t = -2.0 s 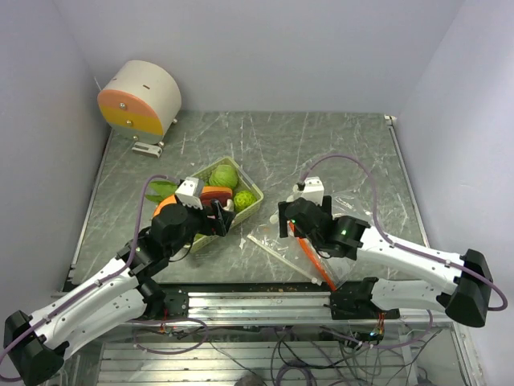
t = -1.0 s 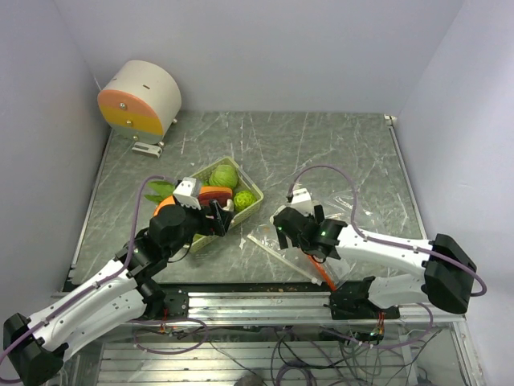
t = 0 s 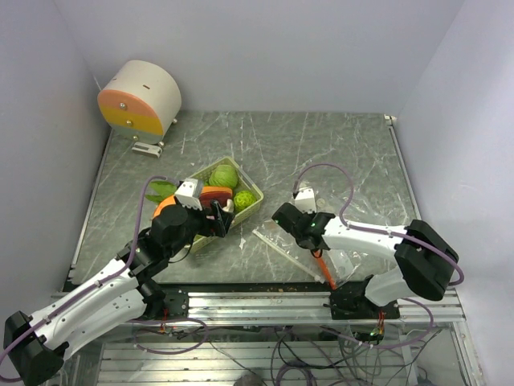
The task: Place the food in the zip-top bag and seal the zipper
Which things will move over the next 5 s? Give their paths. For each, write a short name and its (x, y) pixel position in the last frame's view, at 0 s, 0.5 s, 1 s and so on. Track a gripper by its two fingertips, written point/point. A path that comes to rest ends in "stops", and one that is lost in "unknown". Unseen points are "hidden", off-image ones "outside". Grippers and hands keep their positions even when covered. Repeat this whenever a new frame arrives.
clear zip-top bag with orange zipper: (337, 238) (324, 229) (309, 224) (301, 223) (298, 221) (297, 217) (292, 211) (285, 205) (278, 201) (281, 200) (277, 197)
robot's left gripper: (209, 209)/(232, 213) (213, 208)/(235, 214) (245, 210)/(259, 222) (271, 212)/(281, 228) (270, 212)/(283, 227) (275, 212)/(287, 225) (283, 215)/(284, 216) (265, 196)/(265, 196) (268, 201)/(268, 201) stops
robot's right gripper: (308, 230)/(309, 229) (302, 217)/(303, 217) (291, 208)/(292, 208) (287, 206)/(288, 205) (287, 202)/(288, 202) (285, 204)/(286, 204) (288, 203)/(289, 202) (313, 201)/(317, 202) (281, 199)/(303, 196) (273, 195)/(293, 194) (276, 194)/(295, 194)

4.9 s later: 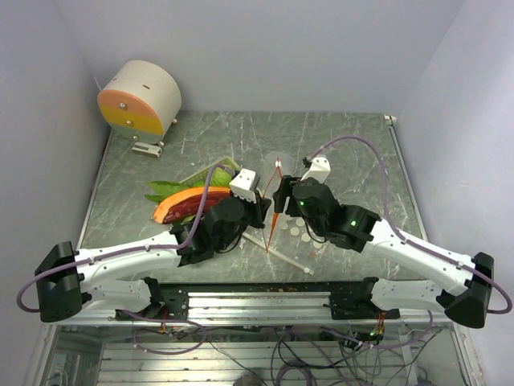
clear zip-top bag with orange zipper: (279, 198) (272, 191) (259, 183) (228, 174) (217, 171) (199, 176) (182, 179) (178, 180) (177, 180) (185, 179) (212, 177)
white mushroom: hidden hidden hidden (228, 211) (228, 211) (228, 211) (228, 211) (228, 211) (228, 210) (232, 201) (246, 186)
robot's left gripper: (270, 200)/(270, 200) (248, 191)/(248, 191) (229, 176)/(229, 176) (201, 172)/(201, 172) (183, 174)/(183, 174) (172, 176)/(172, 176) (145, 174)/(145, 174) (151, 181)/(151, 181) (155, 180)/(155, 180) (162, 178)/(162, 178) (186, 172)/(186, 172)
robot's right gripper: (275, 194)/(295, 194) (305, 196)/(307, 196) (292, 190)/(294, 190) (253, 178)/(268, 175) (243, 177)/(264, 165) (235, 186)/(252, 169) (240, 182)/(261, 176) (227, 208)/(243, 203) (222, 210)/(230, 208) (231, 199)/(232, 198) (246, 183)/(247, 183)

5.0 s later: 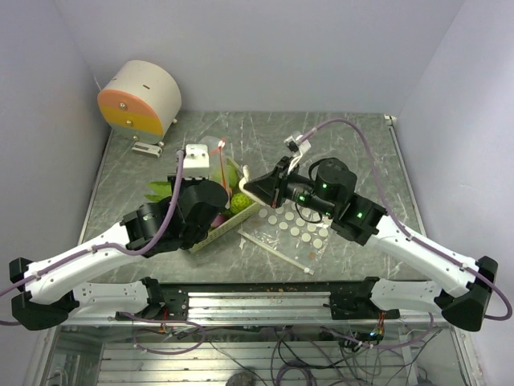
clear zip-top bag with orange zipper: (214, 177) (222, 179) (217, 182) (217, 182) (198, 178) (168, 174) (156, 177) (156, 178) (167, 177) (218, 173) (255, 186)
white mushroom: (247, 185) (234, 193) (233, 184) (220, 192) (197, 195) (169, 191) (158, 194) (160, 192) (170, 191) (214, 186) hidden
small purple eggplant: (213, 220) (213, 220) (213, 220) (213, 220) (213, 220) (213, 220) (213, 220) hidden (222, 210) (259, 183) (282, 180)
robot's left gripper: (188, 172)/(188, 172) (201, 171)/(201, 171) (198, 172)/(198, 172) (205, 174)/(205, 174) (188, 174)/(188, 174) (146, 164)/(146, 164) (136, 171)/(136, 171) (136, 172)/(136, 172) (145, 170)/(145, 170) (206, 164)/(206, 164) (246, 179)/(246, 179)
robot's right gripper: (245, 185)/(246, 184) (230, 195)/(231, 194) (230, 181)/(230, 180) (207, 177)/(223, 170) (239, 181)/(253, 172) (229, 204)/(244, 195) (204, 232)/(219, 215) (201, 229)/(214, 213) (215, 201)/(218, 199) (270, 173)/(273, 171) (293, 172)/(296, 169)

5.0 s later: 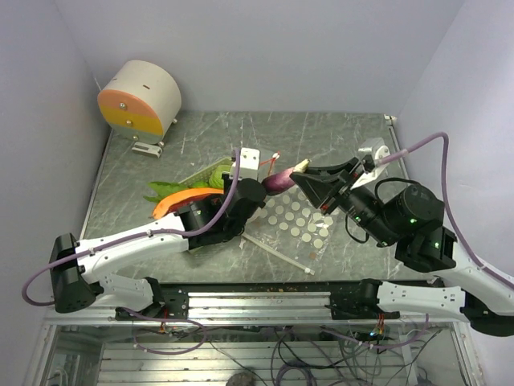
clear zip-top bag with orange zipper: (255, 187) (253, 185) (245, 188) (206, 180) (149, 173) (129, 174) (126, 175) (126, 175) (125, 175) (133, 171) (203, 166)
white mushroom: hidden (243, 197) hidden (191, 198) (146, 189) (129, 188) (130, 187) (130, 187) (130, 187) (137, 183) (203, 180)
small purple eggplant: (284, 179) (265, 186) (244, 199) (213, 198) (162, 192) (144, 193) (145, 191) (145, 192) (144, 192) (151, 189) (216, 186)
orange and dark red meat slab: (193, 204) (193, 204) (193, 204) (193, 204) (193, 204) (193, 204) (193, 204) (195, 202) (200, 190) (234, 160) (281, 151)
robot's left gripper: (245, 179)/(245, 179) (240, 174)/(240, 174) (232, 177)/(232, 177) (199, 172)/(199, 172) (117, 158)/(117, 158) (106, 164)/(106, 164) (107, 164)/(107, 164) (106, 165)/(106, 165) (106, 165)/(106, 165) (113, 160)/(113, 160) (189, 153)/(189, 153)
robot's right gripper: (293, 171)/(297, 168) (269, 180)/(273, 178) (233, 189)/(262, 169) (279, 162)/(310, 150) (230, 167)/(260, 157) (192, 219)/(209, 193) (183, 221)/(196, 194) (180, 212)/(193, 190) (194, 191)/(195, 190) (231, 154)/(232, 154) (284, 147)/(286, 146)

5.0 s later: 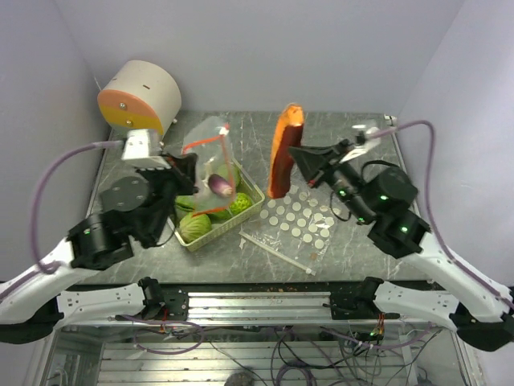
clear zip-top bag with orange zipper: (209, 166) (265, 188) (273, 188) (277, 188) (281, 194) (281, 200) (275, 207) (271, 210) (270, 210) (268, 211) (266, 212)
white mushroom: (209, 180) hidden hidden (264, 218) (270, 228) (274, 234) (262, 233) (256, 233) (253, 234) (250, 234) (248, 236)
small purple eggplant: (221, 186) (268, 209) (271, 206) (281, 204) (279, 213) (277, 220) (265, 226) (259, 228) (258, 228) stops
orange and dark red meat slab: (285, 150) (316, 153) (295, 173) (294, 166) (292, 173) (286, 185) (283, 212) (280, 224) (277, 223) stops
robot's left gripper: (197, 154)/(197, 154) (260, 179)/(260, 179) (273, 177)/(273, 177) (273, 174)/(273, 174) (279, 176)/(279, 176) (280, 184)/(280, 184) (270, 189)/(270, 189) (266, 192)/(266, 192) stops
robot's right gripper: (291, 146)/(292, 145) (323, 149)/(324, 148) (301, 169)/(302, 168) (300, 159)/(301, 158) (292, 168)/(293, 168) (284, 179)/(294, 175) (292, 165)/(311, 160) (290, 216)/(304, 213) (284, 233)/(299, 233) (286, 229)/(289, 228) (268, 199)/(282, 197)

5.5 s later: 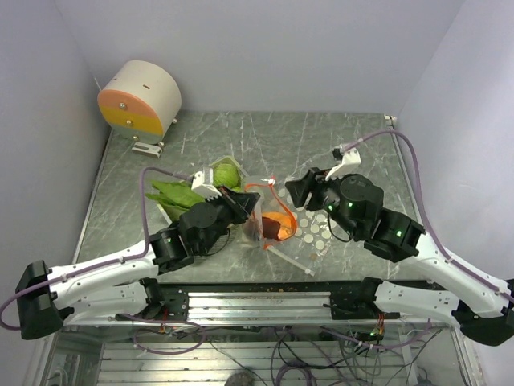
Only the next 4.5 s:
clear zip-top bag with orange zipper: (263, 213) (255, 214) (242, 210) (171, 191) (121, 191) (125, 191) (124, 194) (130, 191) (173, 193) (256, 193)
white mushroom: (245, 237) (234, 240) (222, 235) (159, 217) (104, 222) (111, 223) (110, 230) (113, 226) (155, 227) (235, 217)
small purple eggplant: (252, 230) (243, 232) (232, 228) (167, 208) (114, 214) (118, 213) (116, 220) (122, 214) (163, 215) (246, 209)
orange and dark red meat slab: (271, 226) (265, 229) (253, 225) (187, 207) (141, 210) (147, 207) (143, 211) (149, 208) (188, 209) (270, 211)
green leafy vegetable: (189, 199) (189, 199) (189, 199) (189, 199) (189, 199) (189, 199) (190, 199) (208, 177) (266, 144) (353, 157)
robot's left gripper: (257, 193)/(257, 193) (249, 188)/(249, 188) (247, 188)/(247, 188) (160, 171)/(160, 171) (106, 169)/(106, 169) (108, 170)/(108, 170) (108, 170)/(108, 170) (111, 170)/(111, 170) (153, 160)/(153, 160) (254, 168)/(254, 168)
robot's right gripper: (287, 182)/(302, 180) (290, 223)/(301, 219) (281, 214)/(292, 209) (258, 168)/(282, 159) (196, 191)/(213, 172) (184, 211)/(195, 191) (180, 205)/(187, 194) (197, 188)/(198, 187) (251, 140)/(252, 139) (342, 157)/(343, 156)

